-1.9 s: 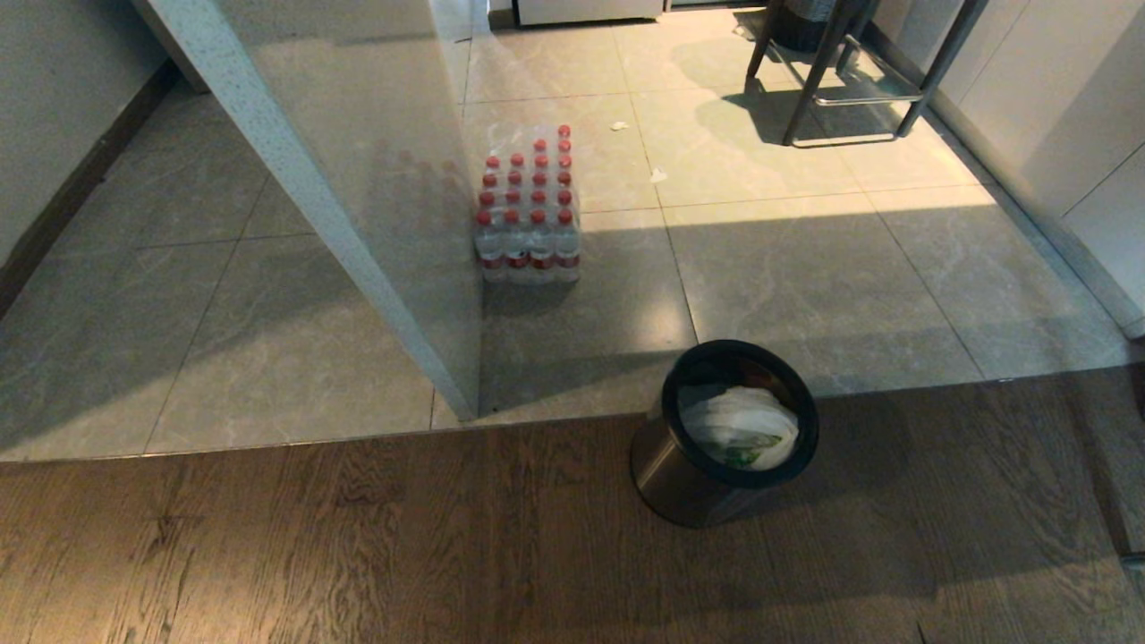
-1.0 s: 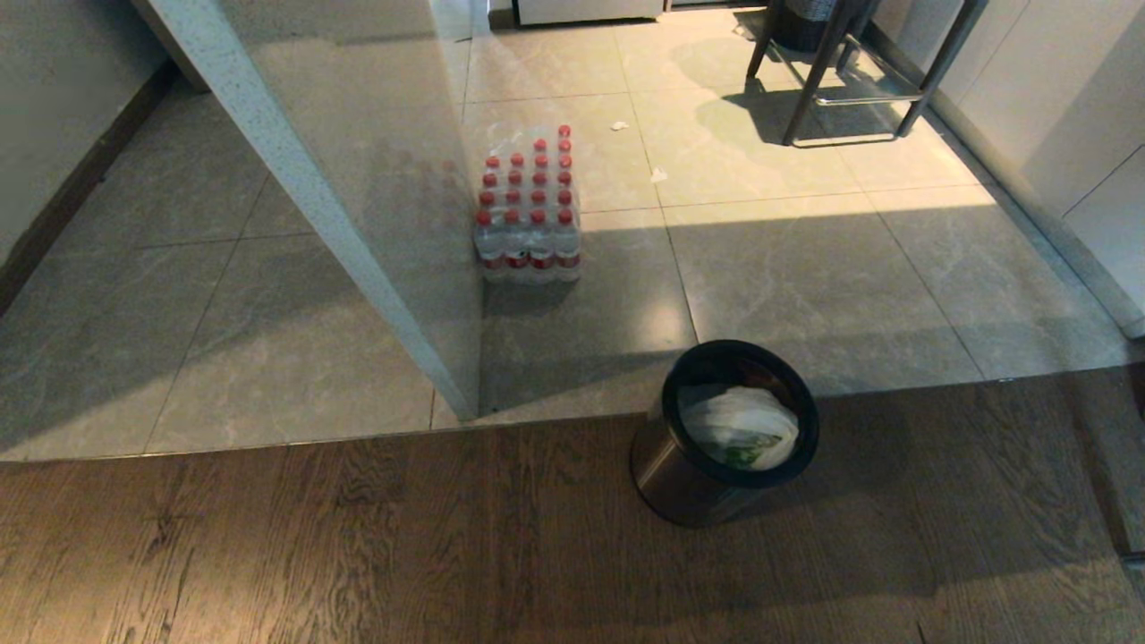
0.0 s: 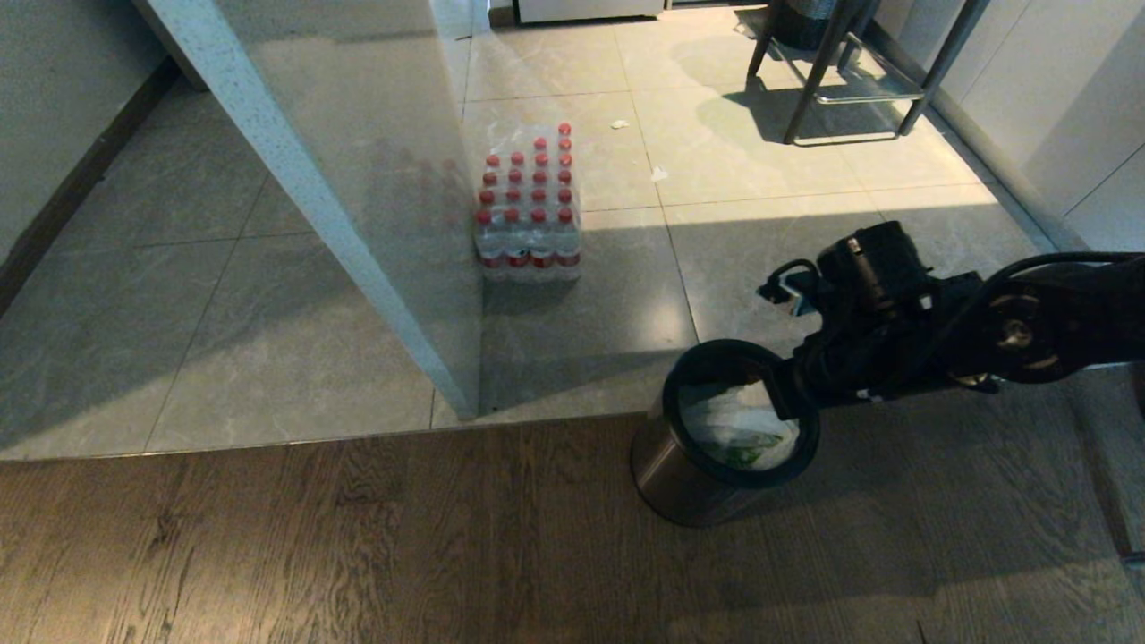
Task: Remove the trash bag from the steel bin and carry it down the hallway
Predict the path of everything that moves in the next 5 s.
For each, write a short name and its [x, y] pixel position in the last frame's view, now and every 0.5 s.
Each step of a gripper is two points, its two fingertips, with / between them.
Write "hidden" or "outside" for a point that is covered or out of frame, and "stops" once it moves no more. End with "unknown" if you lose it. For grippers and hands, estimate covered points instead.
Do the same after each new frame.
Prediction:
steel bin outer sleeve with black rim: [725, 433] [725, 433] [725, 433] [725, 433] [736, 425] [788, 376] [898, 299] [1007, 330] [1032, 369] [963, 366] [943, 385]
robot's right gripper: [741, 394]/[780, 380] [652, 431]/[707, 404] [631, 446]/[688, 413] [647, 441]/[671, 427] [676, 418]/[689, 411] [733, 367]/[749, 358] [888, 266]/[908, 255] [1046, 243]/[1074, 236] [1012, 300]/[1037, 300] [920, 324]/[937, 325] [903, 361]/[923, 362]

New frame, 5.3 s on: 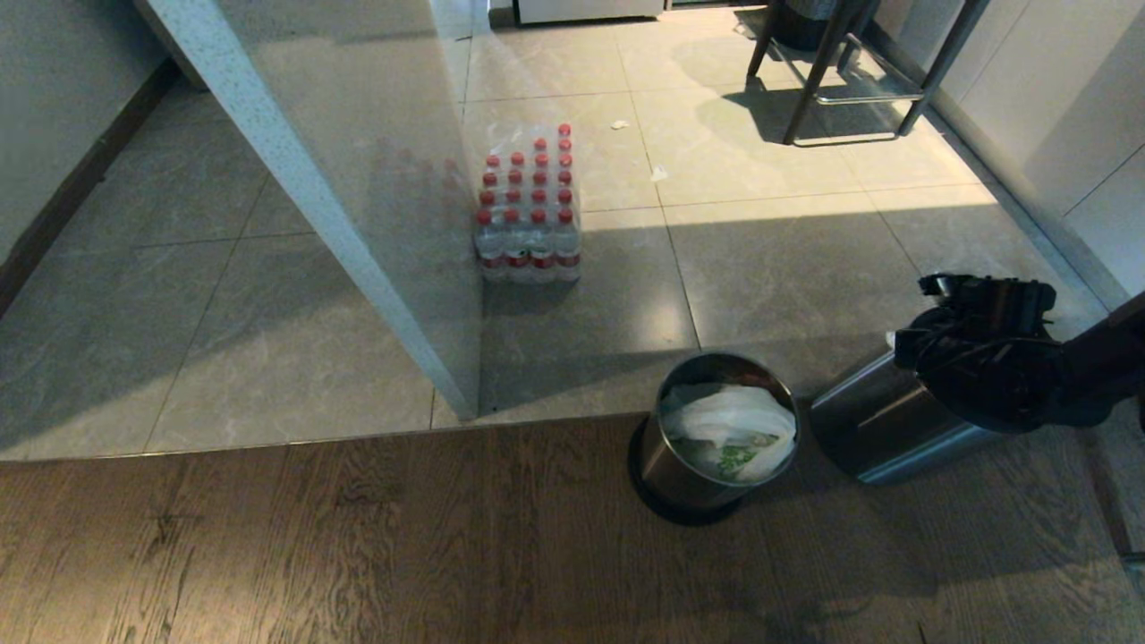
robot's right gripper: [897, 334]/[940, 332] [922, 341]/[994, 342] [939, 394]/[942, 394] [823, 409]/[850, 399] [753, 456]/[799, 415] [712, 464]/[762, 417] [724, 458]/[773, 410] [742, 445]/[796, 394] [727, 429]/[780, 384] [717, 449]/[766, 405] [712, 432]/[761, 389]

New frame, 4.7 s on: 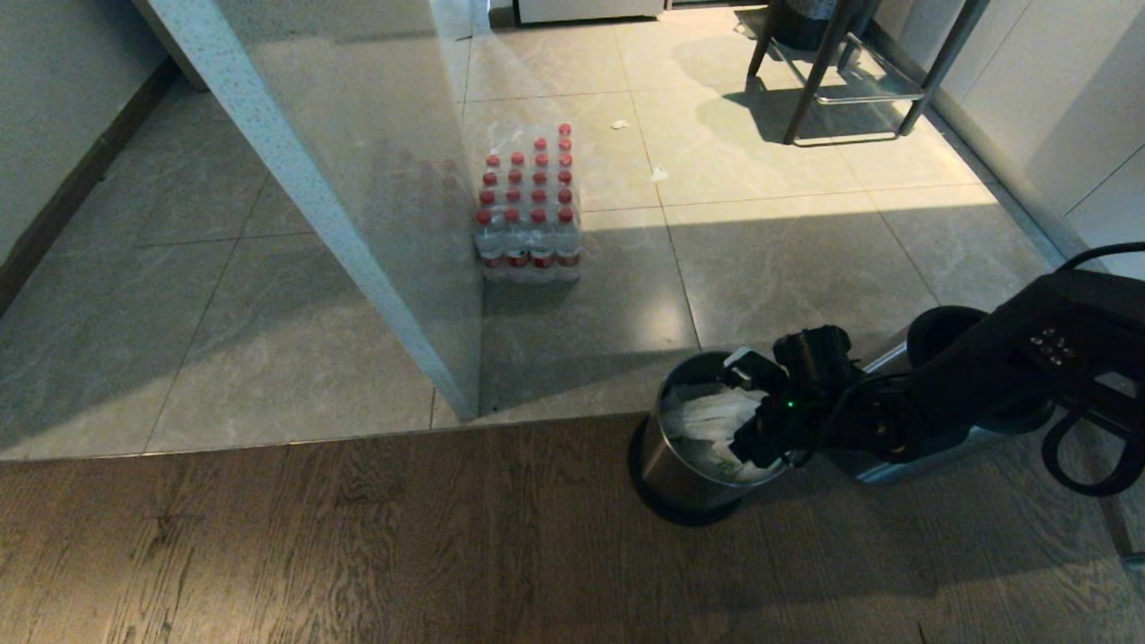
steel inner bin with black base: [714, 438] [714, 438] [714, 438] [714, 438] [714, 438] [714, 438] [717, 435] [771, 441] [781, 460] [785, 472] [784, 470]
white plastic trash bag with green print: [730, 433] [727, 435] [725, 436] [723, 436] [728, 428] [738, 409] [780, 365] [837, 377] [854, 318] [886, 312] [951, 420]
robot's right gripper: [718, 444]/[766, 400] [711, 441]/[759, 398] [702, 435]/[749, 393] [708, 437]/[743, 405] [737, 401]/[739, 399] [776, 361]/[778, 360] [854, 290]/[857, 289] [909, 307]/[912, 306] [910, 222]/[913, 222] [957, 202]/[960, 201] [1026, 231]/[1030, 230]

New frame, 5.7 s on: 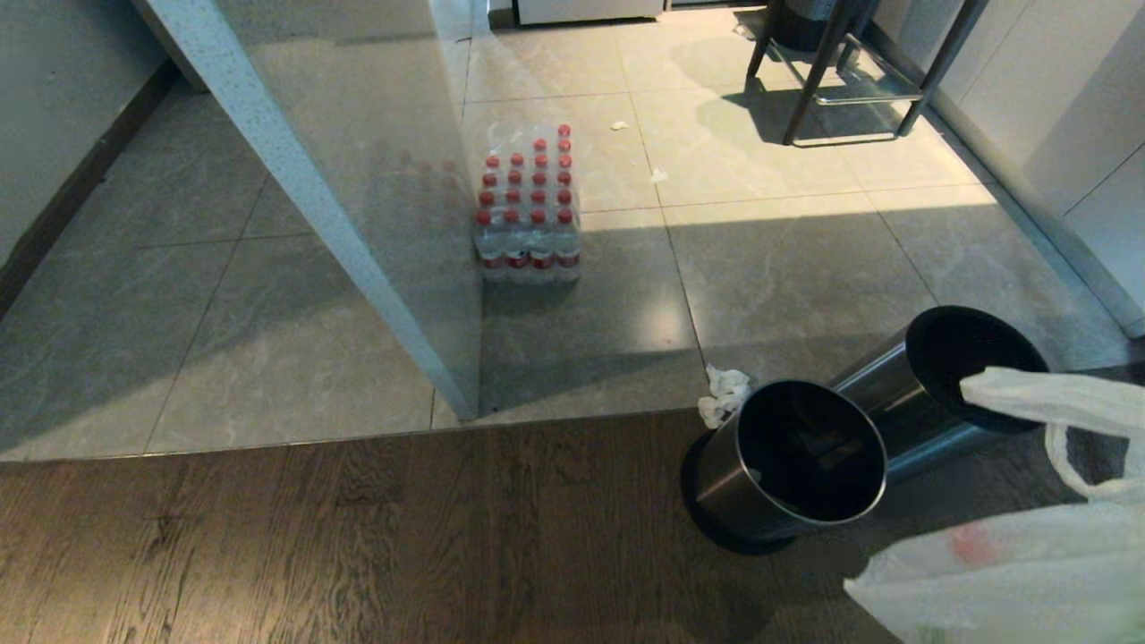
steel bin outer sleeve with black rim: [932, 395] [932, 395] [932, 395] [932, 395] [932, 395] [932, 395] [931, 397] [929, 401] [927, 404] [912, 429] [899, 452]
steel inner bin with black base: [784, 467] [784, 467] [784, 467] [784, 467] [784, 467] [784, 467] [783, 468] [782, 471] [780, 474] [771, 496] [764, 518]
white plastic trash bag with green print: [1038, 563] [1000, 608] [1005, 619] [988, 620] [981, 620] [1004, 622] [984, 621] [984, 622] [984, 623] [1013, 630] [1026, 632]

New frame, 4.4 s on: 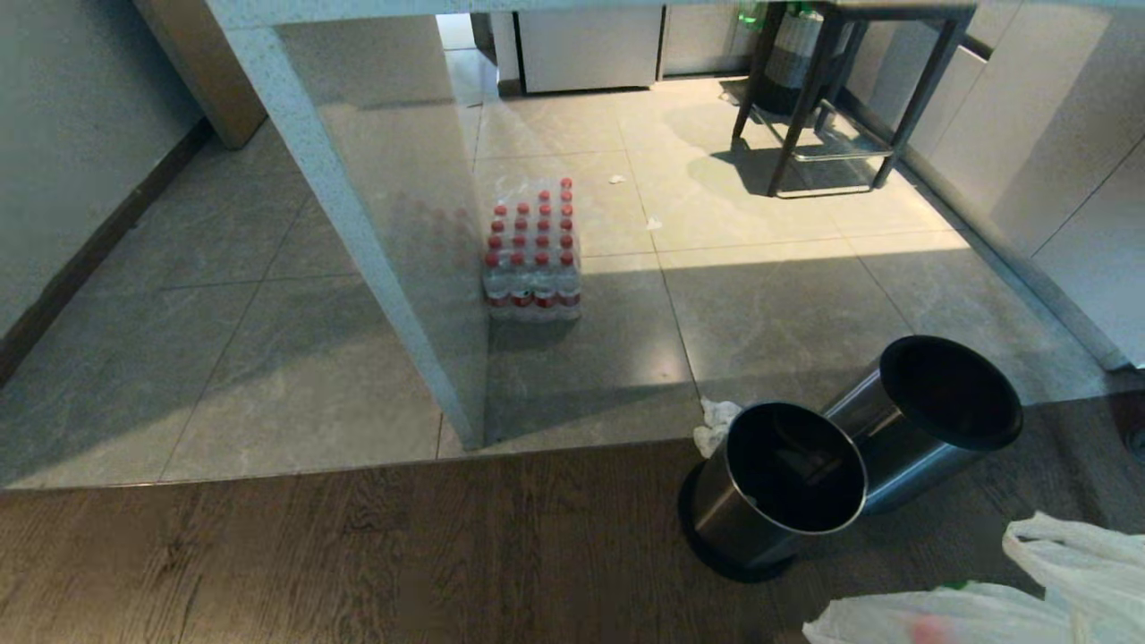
steel bin outer sleeve with black rim: [914, 424] [901, 447] [893, 472] [889, 479] [889, 479] [889, 479] [917, 479] [960, 477] [1004, 475] [1049, 472] [1094, 471]
steel inner bin with black base: [773, 492] [765, 513] [759, 537] [757, 544] [757, 544] [757, 544] [786, 544] [838, 543] [893, 542] [948, 540] [995, 537]
white plastic trash bag with green print: [1011, 630] [1021, 632] [1047, 633] [1065, 635] stops

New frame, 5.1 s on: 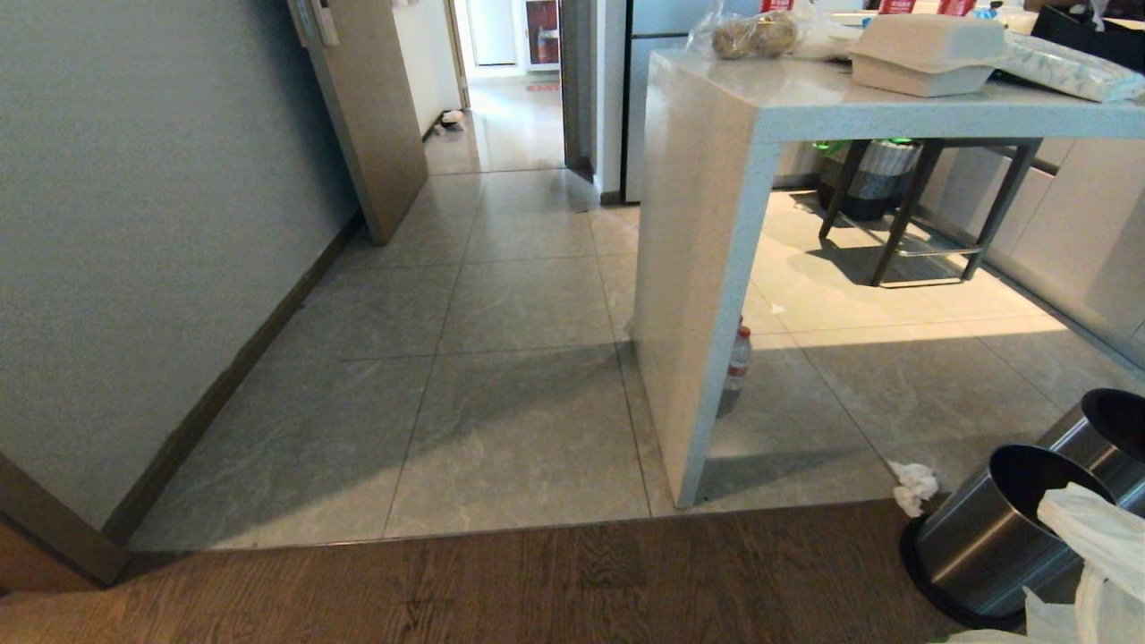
steel bin outer sleeve with black rim: [1106, 471] [1135, 464] [1141, 447] hidden hidden hidden hidden hidden hidden hidden hidden
steel inner bin with black base: [1007, 537] [1053, 533] [1091, 529] [1104, 558] [1117, 587] hidden hidden hidden hidden hidden hidden

